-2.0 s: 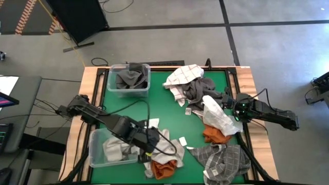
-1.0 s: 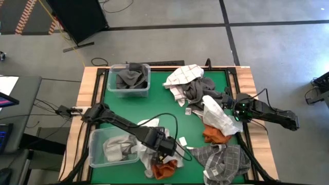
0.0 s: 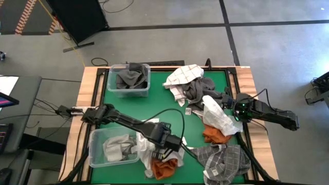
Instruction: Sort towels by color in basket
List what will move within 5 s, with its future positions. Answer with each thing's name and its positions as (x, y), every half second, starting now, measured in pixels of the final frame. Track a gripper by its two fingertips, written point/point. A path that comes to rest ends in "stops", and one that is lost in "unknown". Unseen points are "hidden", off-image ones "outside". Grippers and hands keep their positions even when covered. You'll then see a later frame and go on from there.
light gray towel: (164, 147) (162, 141) (154, 132) (138, 124) (125, 117) (116, 116) (113, 121) (112, 131) (122, 146) (128, 150) (129, 151)
robot's left gripper: (164, 142)/(164, 142) (159, 123)/(159, 123) (149, 119)/(149, 119) (132, 112)/(132, 112) (114, 103)/(114, 103) (103, 105)/(103, 105) (97, 109)/(97, 109) (97, 120)/(97, 120) (117, 138)/(117, 138) (123, 138)/(123, 138) (122, 141)/(122, 141)

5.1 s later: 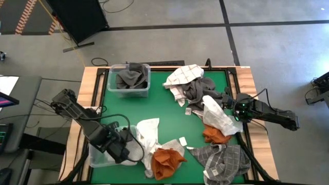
robot's left gripper: (124, 143)/(124, 143) (125, 147)/(125, 147) (119, 144)/(119, 144) (118, 140)/(119, 144) (133, 143)/(134, 149) (137, 154)/(138, 160) (137, 153)/(137, 156) (134, 151)/(134, 152) (122, 144)/(122, 144) (121, 148)/(121, 148) (120, 151)/(120, 151)

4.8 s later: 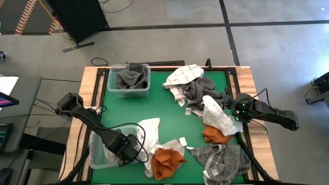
white towel: (219, 117) (219, 117) (219, 117) (219, 117) (219, 116) (218, 115) (217, 115) (217, 115) (217, 117) (213, 120) (208, 121)
robot's left gripper: (120, 150)/(120, 150) (120, 148)/(120, 150) (124, 143)/(126, 148) (130, 138)/(131, 144) (133, 135)/(134, 140) (143, 133)/(144, 138) (154, 128)/(155, 134) (158, 121)/(159, 126) (159, 117)/(160, 122) (162, 115)/(162, 120) (169, 119)/(168, 124)
robot's right gripper: (208, 104)/(210, 97) (208, 104)/(210, 97) (208, 104)/(210, 97) (208, 104)/(210, 97) (208, 104)/(210, 97) (207, 102)/(209, 95) (209, 96)/(211, 89) (209, 96)/(211, 90) (206, 100)/(206, 94) (192, 108)/(191, 100) (191, 105)/(192, 98)

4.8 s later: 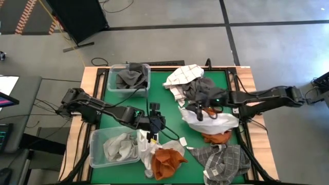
white towel: (209, 121) (207, 121) (206, 121) (206, 121) (199, 123) (189, 125) (156, 123) (131, 135) (130, 140) stops
robot's left gripper: (164, 118)/(164, 123) (175, 120)/(174, 125) (188, 117)/(187, 124) (199, 116)/(197, 126) (199, 120)/(198, 124) (187, 122)/(187, 122) (148, 123)/(148, 123) (124, 133)/(124, 133) (123, 139)/(123, 139) (124, 145)/(124, 145) (124, 146)/(125, 146)
robot's right gripper: (184, 108)/(184, 100) (205, 106)/(207, 100) (212, 113)/(213, 106) (213, 121)/(214, 114) (213, 120)/(214, 113) (213, 119)/(214, 112) (211, 118)/(212, 111) (211, 118)/(212, 111) (210, 117)/(211, 110) (208, 118)/(209, 111) (196, 123)/(196, 115)

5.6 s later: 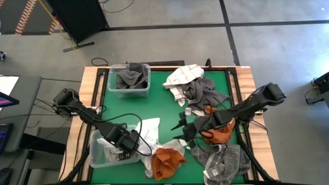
robot's left gripper: (127, 143)/(127, 145) (130, 140)/(131, 149) (132, 140)/(133, 150) (132, 140)/(133, 149) (133, 140)/(134, 150) (132, 135)/(134, 145) (142, 134)/(143, 145) (145, 134)/(145, 146) (145, 140)/(145, 141) (141, 140)/(141, 140) (119, 147)/(119, 147)
robot's right gripper: (172, 138)/(170, 131) (161, 140)/(158, 132) (152, 141)/(149, 134) (151, 144)/(148, 136) (149, 142)/(146, 135) (148, 139)/(147, 135) (148, 139)/(147, 135) (148, 139)/(147, 135) (148, 140)/(147, 136) (157, 138)/(154, 130) (176, 128)/(174, 121)

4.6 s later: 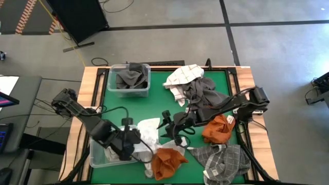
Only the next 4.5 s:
white towel: (124, 142) (122, 144) (120, 145) stops
robot's left gripper: (137, 140)/(137, 140) (117, 148)/(117, 148) (120, 150)/(120, 150) (123, 148)/(123, 150) (122, 144)/(124, 151) (134, 139)/(135, 147) (141, 134)/(142, 143) (142, 132)/(143, 141) (144, 130)/(145, 138) (145, 129)/(146, 137)
robot's right gripper: (161, 137)/(157, 129) (179, 128)/(177, 120) (185, 127)/(183, 120) (185, 127)/(183, 120) (184, 128)/(182, 121) (185, 141)/(180, 134) (192, 163)/(184, 158) (182, 160)/(175, 153) (179, 161)/(172, 156) (178, 159)/(170, 154)

